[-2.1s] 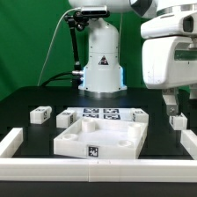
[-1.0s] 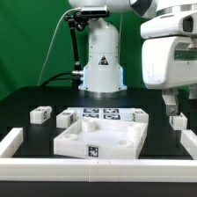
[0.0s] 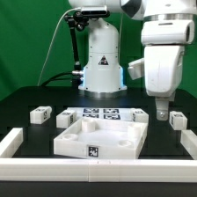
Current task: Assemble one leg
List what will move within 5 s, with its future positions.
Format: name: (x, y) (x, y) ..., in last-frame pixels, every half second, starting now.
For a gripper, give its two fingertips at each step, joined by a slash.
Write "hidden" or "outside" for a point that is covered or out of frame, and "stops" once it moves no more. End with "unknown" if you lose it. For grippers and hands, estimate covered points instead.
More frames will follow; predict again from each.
white square tabletop: (102, 139) (102, 139) (102, 139) (102, 139) (101, 140) (100, 141) (99, 142) (100, 143) (109, 145) (120, 146) (136, 146)
gripper: (162, 118)/(166, 111) (127, 122)/(134, 114) (120, 122)/(128, 114) (114, 123)/(121, 114) (115, 135)/(122, 125) (117, 133)/(120, 129) (118, 132)/(119, 131) (115, 132)/(115, 131) (111, 134)/(111, 133) (124, 135)/(124, 134) (133, 135)/(133, 134)

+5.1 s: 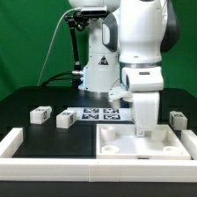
white square tabletop: (140, 146) (152, 149) (152, 149) (151, 148) stops
gripper: (138, 135)/(137, 134) (151, 138)/(150, 137) (151, 137)/(150, 136) (152, 142)/(149, 131) (152, 143)/(149, 131) (164, 118)/(164, 110) (160, 118)/(171, 110) (169, 114)/(195, 111) (172, 113)/outside (168, 112)/(195, 111) (164, 112)/(189, 111)

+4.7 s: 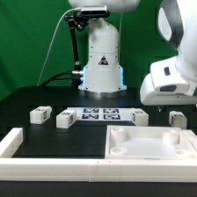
white table leg: (178, 121) (178, 121) (178, 121) (178, 121) (178, 121) (177, 114) (180, 100) (174, 100) (171, 86) (169, 99) (173, 106)
gripper: (165, 110)/(191, 109) (164, 117)/(190, 116) (164, 121)/(189, 120) (167, 121)/(186, 120) (171, 121)/(182, 121) (171, 114)/(182, 113) (172, 94)/(184, 94) (169, 104)/(182, 103) (162, 81)/(176, 80) (161, 97)/(174, 96) (162, 99)/(175, 98)

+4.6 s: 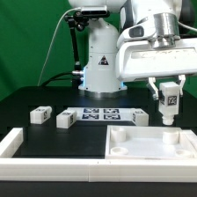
white table leg: (169, 102) (174, 107) (179, 111) (184, 116) (187, 123) (186, 131) (187, 135) stops
gripper: (161, 99)/(175, 97) (162, 100)/(175, 99) (175, 109)/(188, 108) (176, 111)/(190, 109) (178, 119)/(193, 118) (176, 126)/(191, 125) (180, 132)/(194, 130) (174, 132)/outside (171, 132)/outside (174, 119)/outside (175, 125)/outside

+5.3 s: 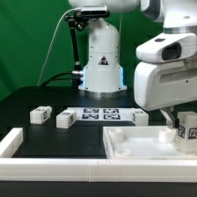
white square tabletop: (150, 148) (151, 147) (152, 146) (151, 146) (151, 146) (151, 146) (151, 146) (151, 145) (151, 145) (151, 144) (150, 143)
gripper: (176, 128)/outside (184, 126)/outside (180, 125)/outside (184, 124)/outside (184, 123)/outside (169, 126)/outside (171, 129)/outside (181, 128)/(195, 126) (179, 124)/(195, 125) (186, 124)/(195, 128) (185, 122)/outside

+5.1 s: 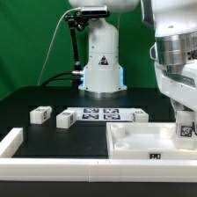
gripper: (182, 121)/outside (167, 124)/outside (169, 126)/outside (177, 125)/(193, 124) (175, 124)/(190, 126) (180, 123)/(186, 127) (180, 122)/(187, 129) (172, 120)/outside (167, 124)/outside (172, 126)/(193, 124) (175, 124)/(191, 124)

